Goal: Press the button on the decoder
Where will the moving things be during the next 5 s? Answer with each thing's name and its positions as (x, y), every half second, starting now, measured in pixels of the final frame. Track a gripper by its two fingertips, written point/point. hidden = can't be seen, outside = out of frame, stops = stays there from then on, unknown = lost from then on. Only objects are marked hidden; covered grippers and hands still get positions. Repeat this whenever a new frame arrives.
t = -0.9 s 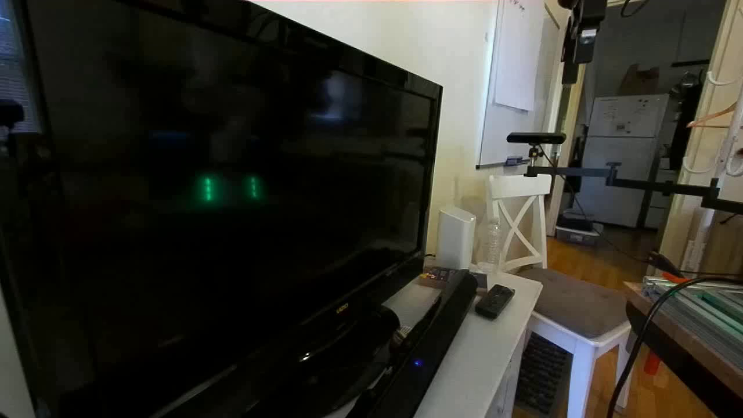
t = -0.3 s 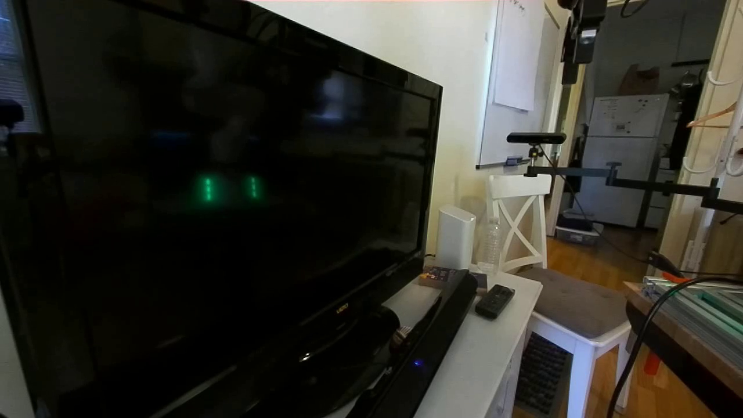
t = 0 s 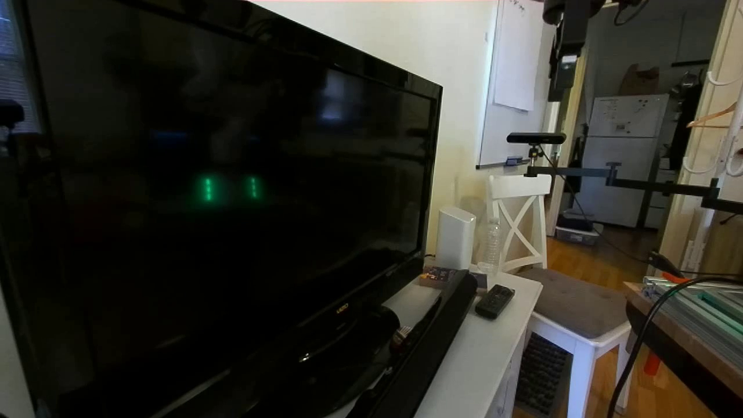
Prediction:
gripper: (557, 101)/(563, 89) (528, 160)/(526, 162) (506, 212)/(506, 212) (497, 236)/(497, 236) (492, 247)/(492, 247) (456, 277)/(456, 277) (427, 303)/(427, 303) (412, 320)/(412, 320) (406, 333)/(406, 333) stops

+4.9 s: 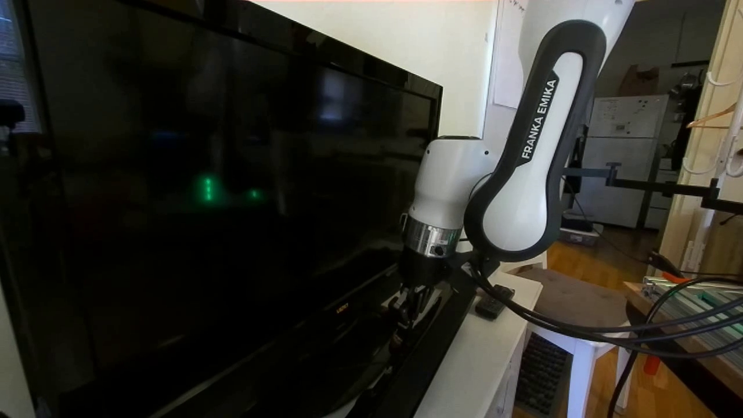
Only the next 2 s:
gripper: (403, 336)/(403, 336) (404, 307)/(404, 307) (412, 276)/(405, 280) (432, 218)/(413, 223) (450, 202)/(428, 206)

